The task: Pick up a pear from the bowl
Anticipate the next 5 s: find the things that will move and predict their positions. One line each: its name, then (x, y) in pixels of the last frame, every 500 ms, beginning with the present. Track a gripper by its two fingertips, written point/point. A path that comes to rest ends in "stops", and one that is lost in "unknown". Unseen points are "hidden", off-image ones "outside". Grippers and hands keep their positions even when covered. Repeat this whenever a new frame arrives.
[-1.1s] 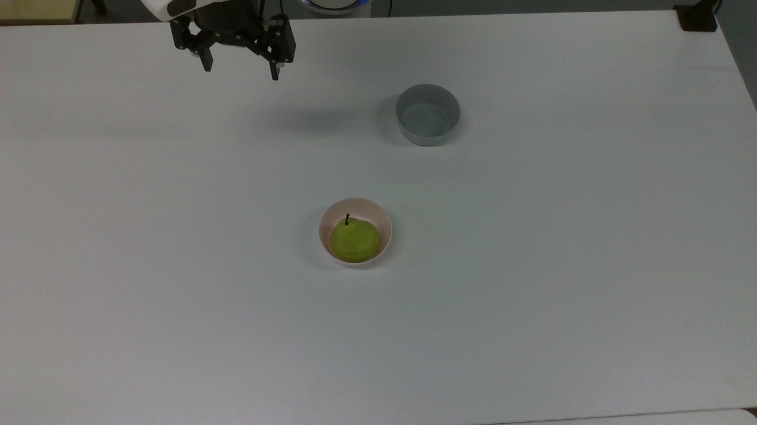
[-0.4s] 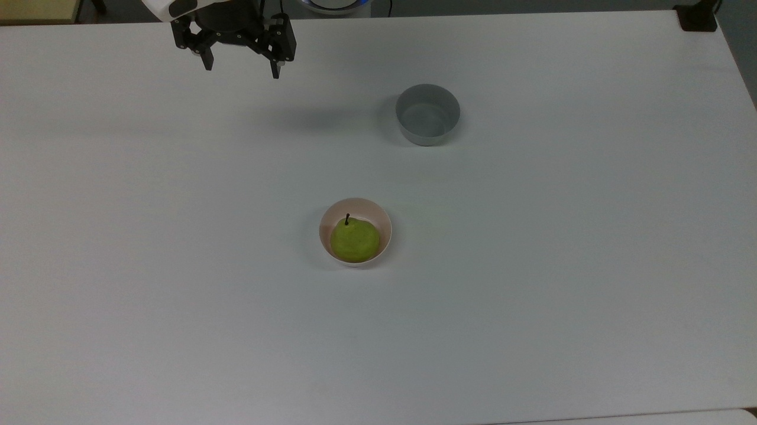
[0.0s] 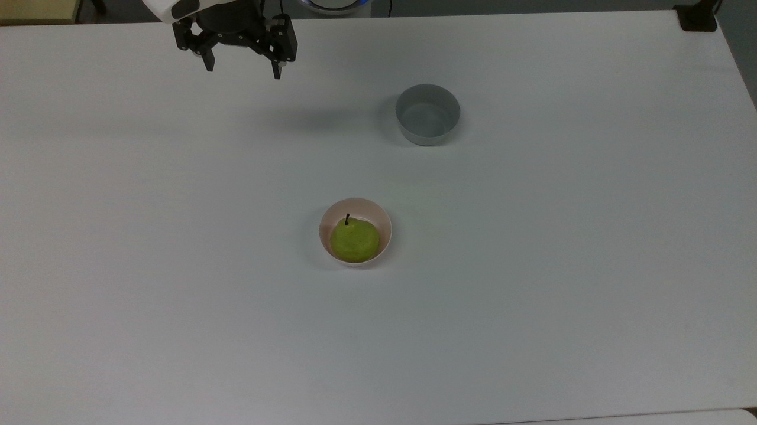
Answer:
green pear: (355, 240) (355, 240) (355, 240) (355, 240) (354, 240) (352, 240) (352, 241) (319, 199) (276, 144) (252, 106) (265, 134)
gripper: (215, 67)/(275, 74) (223, 91)/(284, 97) (269, 141)/(329, 142) (309, 201)/(368, 202) (327, 227)/(380, 227) (327, 234)/(376, 233) (332, 236)/(373, 235) (315, 205)/(362, 205) (252, 138)/(298, 137) (228, 100)/(272, 97) (244, 131)/(283, 127)

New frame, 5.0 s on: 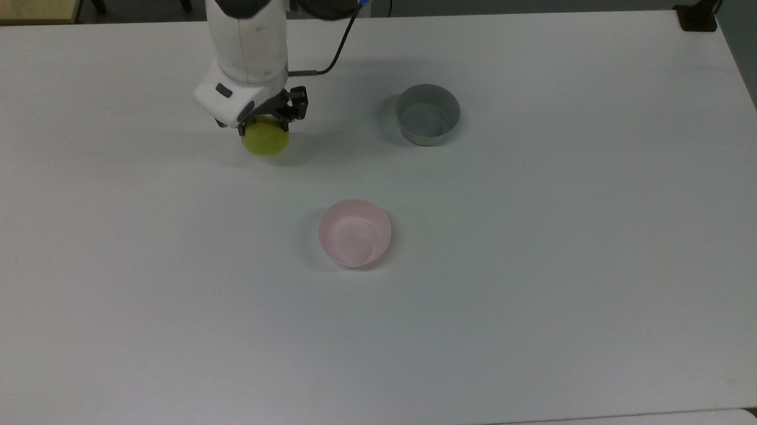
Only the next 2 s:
gripper: (243, 130)/(283, 126) (243, 137)/(281, 133) (234, 135)/(284, 130) (227, 128)/(280, 124) (205, 49)/(267, 51)

